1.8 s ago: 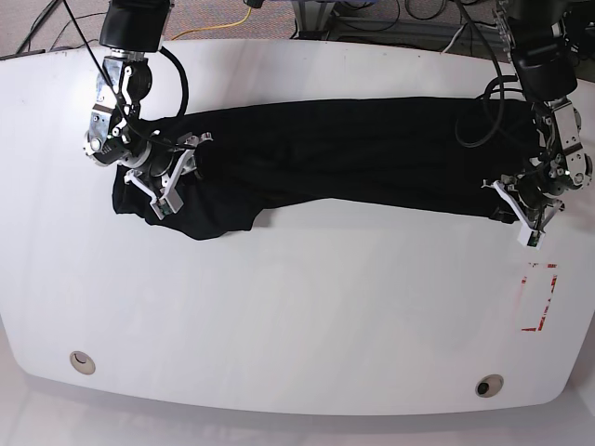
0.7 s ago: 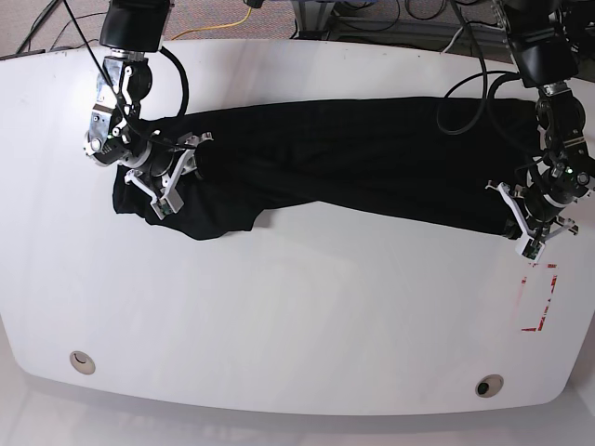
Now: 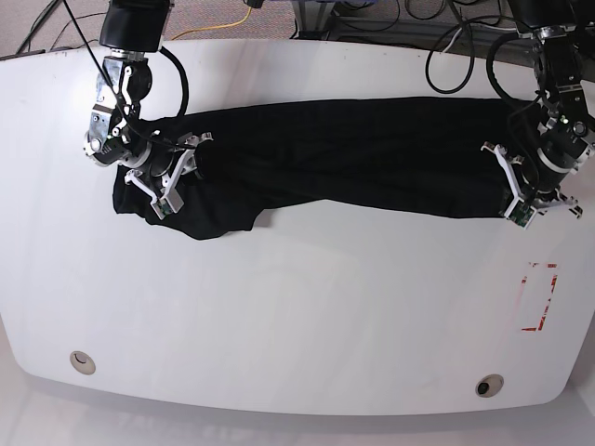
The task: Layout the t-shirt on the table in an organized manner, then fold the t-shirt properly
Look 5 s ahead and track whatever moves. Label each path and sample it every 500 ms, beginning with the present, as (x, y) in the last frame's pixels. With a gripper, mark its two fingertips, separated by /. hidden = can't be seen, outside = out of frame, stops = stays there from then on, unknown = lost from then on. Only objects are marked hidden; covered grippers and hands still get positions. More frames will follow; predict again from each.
black t-shirt: (320, 160) (312, 156) (304, 153) (302, 152) (301, 152) (301, 152) (300, 152) (299, 156) (298, 161) (297, 166) (295, 171)
robot's left gripper: (506, 222)/(503, 221) (521, 194)/(519, 193) (519, 166)/(517, 164) (535, 158)/(503, 139) (550, 158)/(517, 142) (593, 173)/(563, 162) outside/(585, 182) (532, 187)/(498, 177) (498, 150)/(491, 147) (495, 156)/(489, 153) (490, 184)/(484, 181)

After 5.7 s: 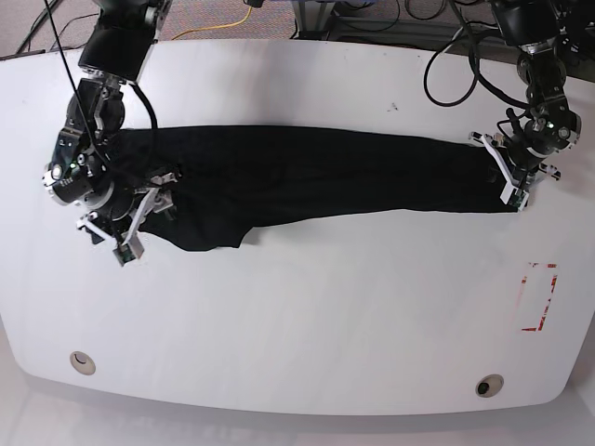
robot's right gripper: (175, 214)/(143, 227) (171, 241)/(128, 245) (193, 255)/(154, 253) (222, 246)/(183, 246) (219, 240)/(203, 241) (203, 247)/(199, 248) (197, 239)/(192, 240) (214, 201)/(210, 202) (220, 244)/(181, 255) (232, 251)/(194, 259) (228, 238)/(216, 240)

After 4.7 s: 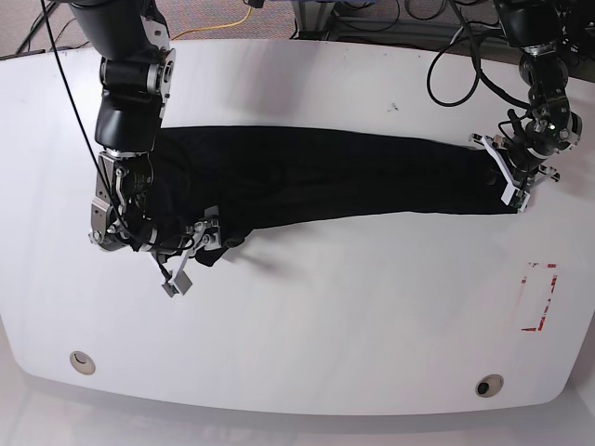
robot's left gripper: (487, 178)/(480, 175) (487, 178)/(480, 175) (487, 178)/(480, 175) (487, 178)/(480, 175) (487, 178)/(480, 176) (487, 178)/(480, 175) (487, 178)/(480, 176) (487, 180)/(481, 177) (494, 177)/(488, 173) (548, 201)/(516, 193) (553, 193)/(525, 192)
robot's right gripper: (239, 244)/(202, 252) (222, 237)/(220, 238) (224, 227)/(223, 228) (231, 173)/(230, 174) (233, 167)/(204, 179) (209, 183)/(176, 204) (241, 187)/(213, 204) (237, 174)/(232, 176) (232, 175)/(228, 177) stops

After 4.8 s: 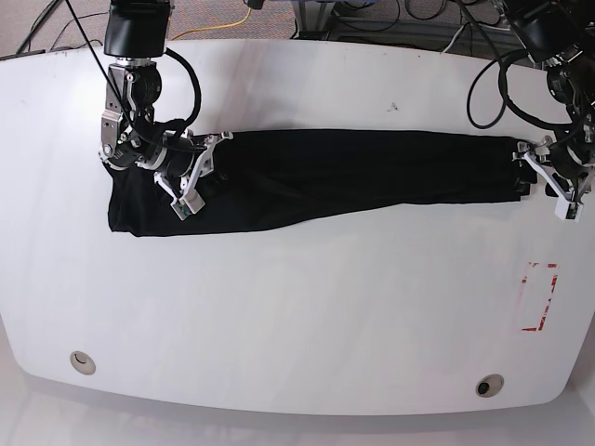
black t-shirt: (299, 177) (299, 177) (299, 177) (299, 177) (299, 177) (297, 180) (283, 181) (266, 183) (253, 183) stops
robot's left gripper: (548, 197)/(517, 192) (541, 178)/(514, 179) (523, 183)/(496, 180) (513, 183)/(492, 180) (503, 181)/(499, 180) (504, 200)/(499, 198) (459, 203)/(454, 201) (365, 210)/(361, 206) (324, 198)/(319, 194) (321, 195)/(315, 189) (313, 222)/(286, 190)

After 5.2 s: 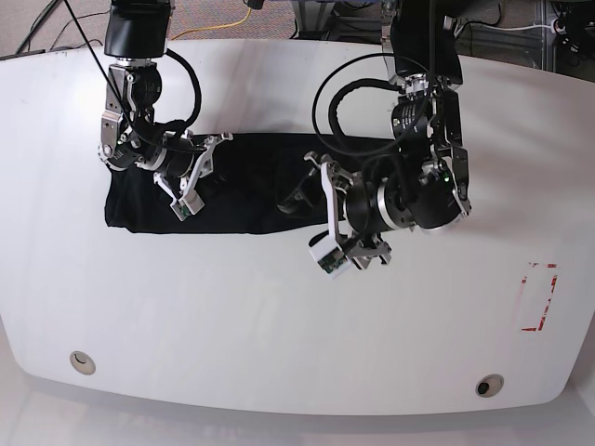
robot's left gripper: (306, 237)/(280, 204) (396, 250)/(380, 233) (408, 208)/(407, 207) (377, 183)/(377, 182) (372, 179)/(372, 178) stops
robot's right gripper: (232, 176)/(228, 178) (232, 177)/(228, 178) (232, 177)/(228, 179) (232, 177)/(228, 179) (231, 190)/(219, 197) (163, 227)/(122, 235) (117, 215)/(90, 202) (116, 206)/(92, 191) (159, 207)/(133, 197) (162, 199)/(145, 194) (152, 193)/(149, 193)

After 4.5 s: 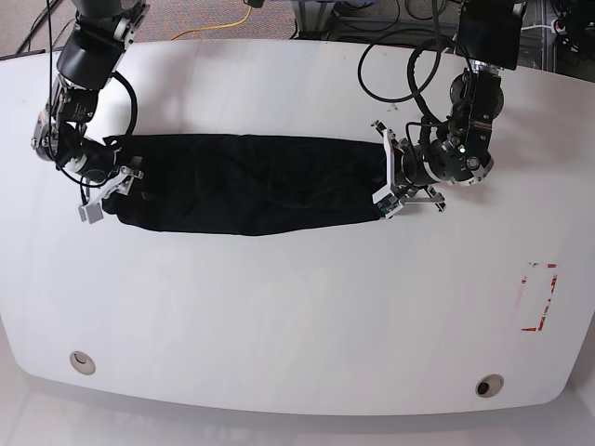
black t-shirt: (243, 183) (250, 186) (257, 189) (272, 191) (297, 194) (314, 197) (321, 196) (325, 194) stops
robot's left gripper: (372, 177)/(372, 176) (372, 177)/(372, 176) (372, 177)/(372, 176) (371, 177)/(371, 176) (371, 176)/(371, 176) (371, 177)/(371, 176) (371, 176)/(371, 176) (371, 177)/(371, 176) (374, 177)/(374, 177) (389, 207)/(389, 206) (457, 240)/(456, 240)
robot's right gripper: (163, 202)/(144, 196) (153, 193)/(150, 192) (162, 209)/(159, 210) (221, 207)/(218, 208) (289, 212)/(287, 213) (335, 216)/(332, 217) (351, 208)/(348, 210) (357, 211)/(352, 213) (377, 210)/(349, 217) (366, 224)/(338, 233) (355, 227)/(327, 240)

